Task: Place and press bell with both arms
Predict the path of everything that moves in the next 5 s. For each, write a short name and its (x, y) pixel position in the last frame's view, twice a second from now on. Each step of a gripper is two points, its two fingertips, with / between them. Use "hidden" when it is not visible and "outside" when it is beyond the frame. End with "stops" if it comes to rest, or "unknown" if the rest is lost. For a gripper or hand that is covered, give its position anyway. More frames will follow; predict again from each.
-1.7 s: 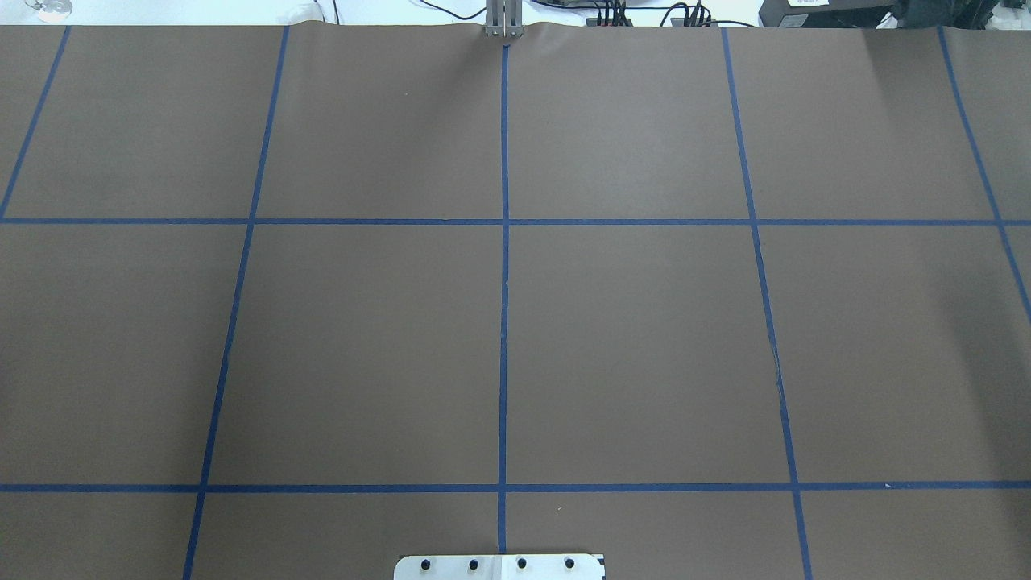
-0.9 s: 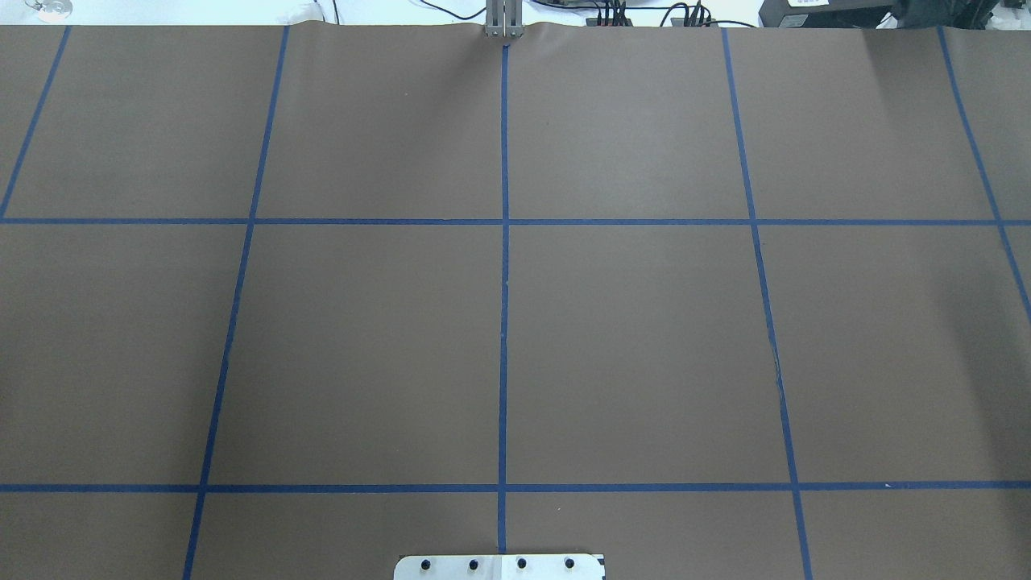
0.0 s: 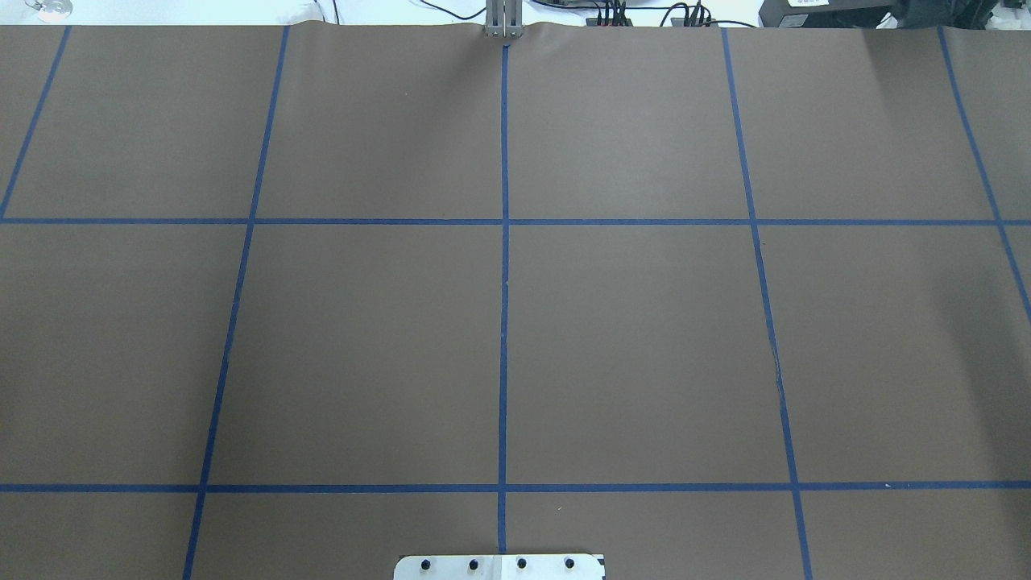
light blue bell: hidden hidden hidden hidden hidden hidden (97, 172) (188, 197) (355, 242) (457, 269) (506, 309)
robot's left gripper: outside outside outside outside outside outside/(10, 279) (61, 176)/(101, 185) (193, 172)/(235, 180) (360, 233)/(404, 235) (446, 284)/(489, 286) (474, 309)/(517, 310)

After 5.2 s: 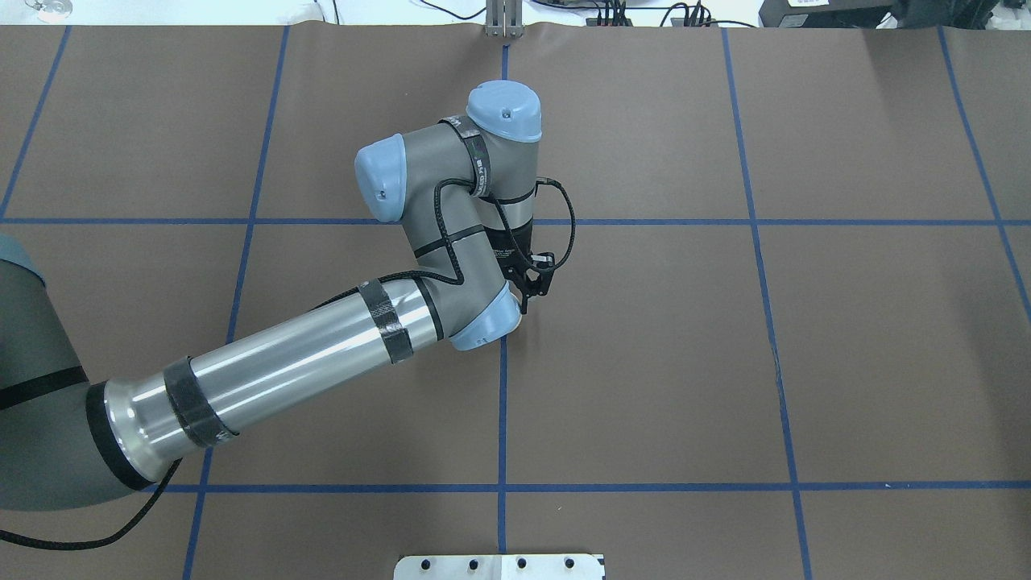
robot's left gripper: (478, 308)/(520, 309) (478, 307)/(520, 309) (481, 306)/(523, 307) (477, 302)/(532, 304) (481, 276)/(541, 277) (411, 213)/(474, 213) (233, 201)/(292, 212) (43, 215)/(98, 239) outside outside outside
robot's right gripper: outside outside outside outside outside outside outside (945, 201)/(992, 184) (741, 196)/(796, 192) (602, 232)/(670, 230) (512, 289)/(580, 287)

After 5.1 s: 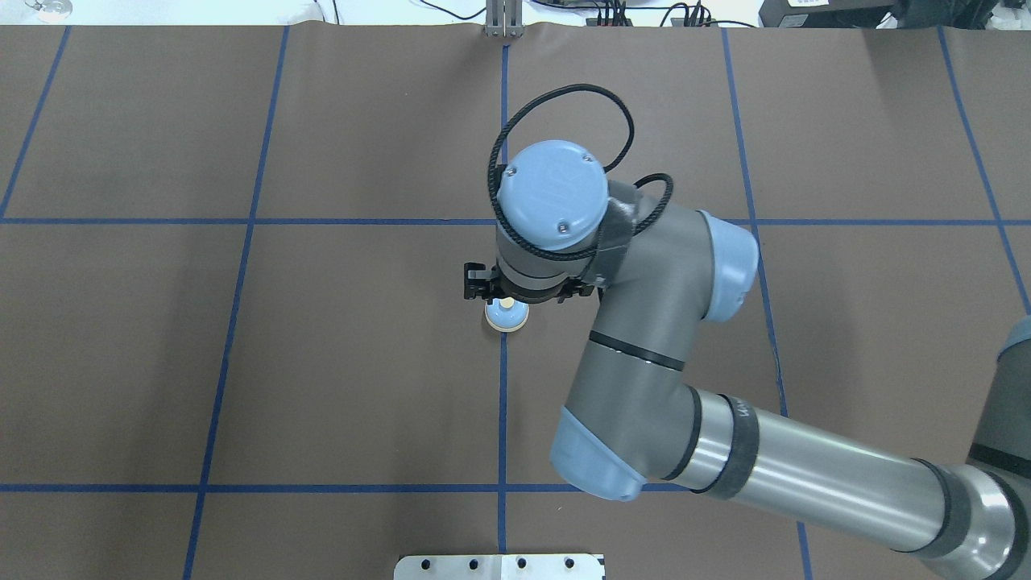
robot's right gripper: (494, 296)/(560, 294) (481, 300)/(519, 299) (503, 300)/(503, 300) (509, 302)/(509, 302) (511, 304)/(511, 304) (507, 304)/(507, 304) (500, 301)/(500, 301) (507, 285)/(508, 285) (548, 246)/(589, 242) (696, 213)/(753, 196) (925, 209)/(979, 184)

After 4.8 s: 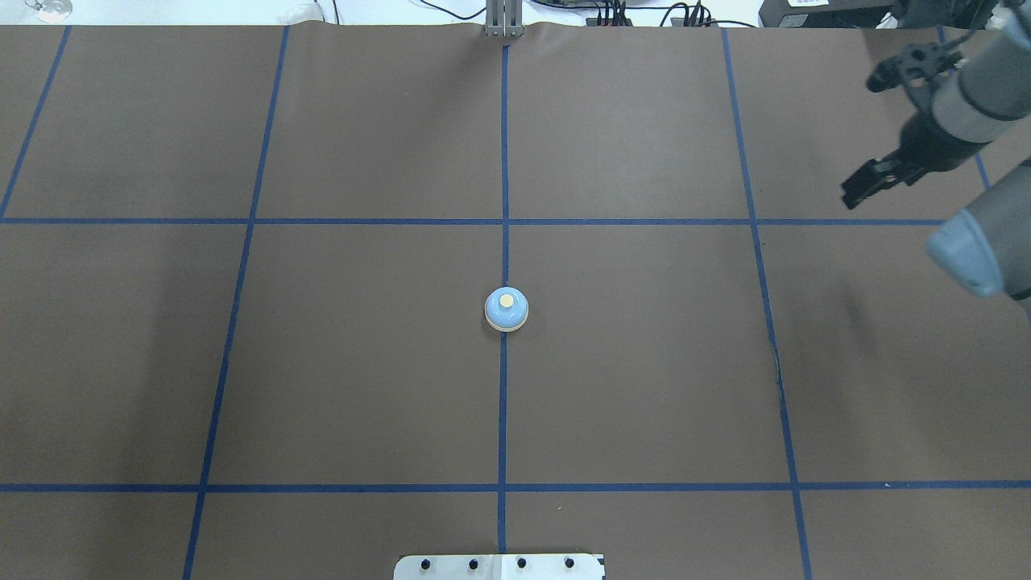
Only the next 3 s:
robot's right gripper: (847, 204)/(902, 182) outside outside outside stops

